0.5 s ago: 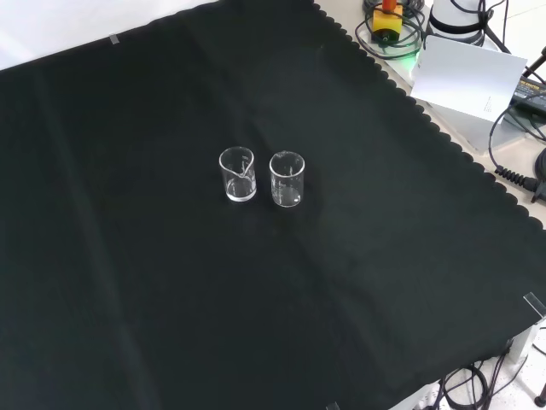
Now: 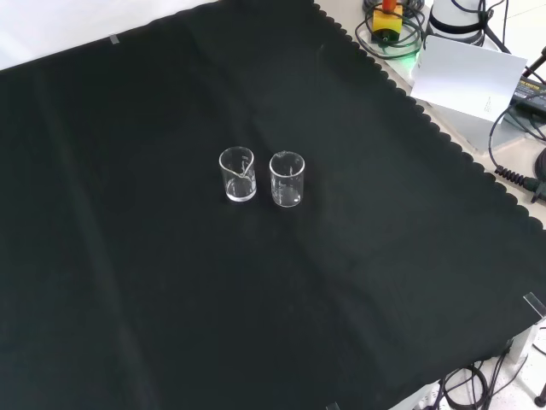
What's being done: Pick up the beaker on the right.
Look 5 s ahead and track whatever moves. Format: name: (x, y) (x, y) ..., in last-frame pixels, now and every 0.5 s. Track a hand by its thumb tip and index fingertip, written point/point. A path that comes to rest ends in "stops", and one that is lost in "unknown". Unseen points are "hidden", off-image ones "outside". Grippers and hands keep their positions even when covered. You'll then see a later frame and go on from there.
five-fingered robot hand: outside outside outside (275, 15)/(210, 0) (269, 56)/(204, 46) (262, 79)/(196, 70) (258, 103)/(191, 99) (257, 120)/(193, 120) (257, 134)/(197, 138) (258, 148)/(201, 156) (259, 157)/(203, 167)

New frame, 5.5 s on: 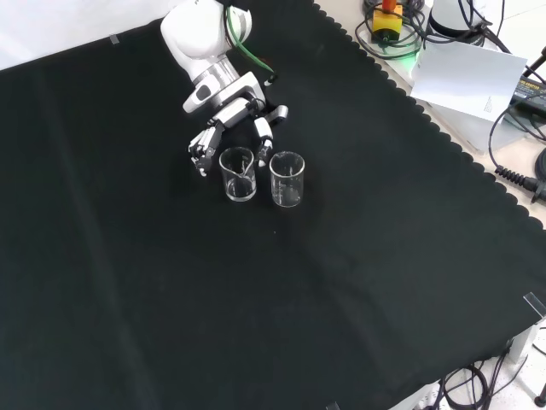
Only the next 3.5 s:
clear glass beaker: (238, 174) (238, 174) (238, 174) (238, 174) (237, 173) (231, 152) (235, 124) (244, 108)
five-fingered robot hand: (261, 165)/(205, 175) (262, 172)/(206, 182) (262, 173)/(206, 184) (261, 174)/(210, 184) (258, 174)/(220, 182) (254, 154)/(213, 161) (260, 127)/(215, 132) (269, 112)/(223, 116)

